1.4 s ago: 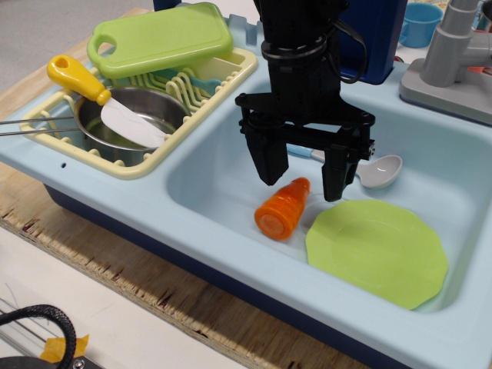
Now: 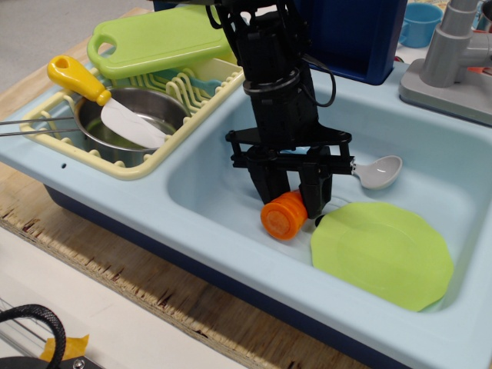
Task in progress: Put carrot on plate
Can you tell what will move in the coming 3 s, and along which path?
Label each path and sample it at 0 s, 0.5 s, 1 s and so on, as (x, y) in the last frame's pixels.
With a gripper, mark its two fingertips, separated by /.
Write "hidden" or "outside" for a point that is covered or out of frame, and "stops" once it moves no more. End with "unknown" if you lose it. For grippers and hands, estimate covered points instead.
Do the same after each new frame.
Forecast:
orange toy carrot: (288, 212) (295, 195) (301, 178) (314, 180) (331, 196) (347, 212) (357, 221)
black robot gripper: (278, 206)/(314, 215) (285, 189)/(322, 200) (292, 172)/(330, 184) (304, 176)/(346, 192) (319, 194)/(367, 215) (334, 213)/(388, 238) (343, 224)/(401, 251)

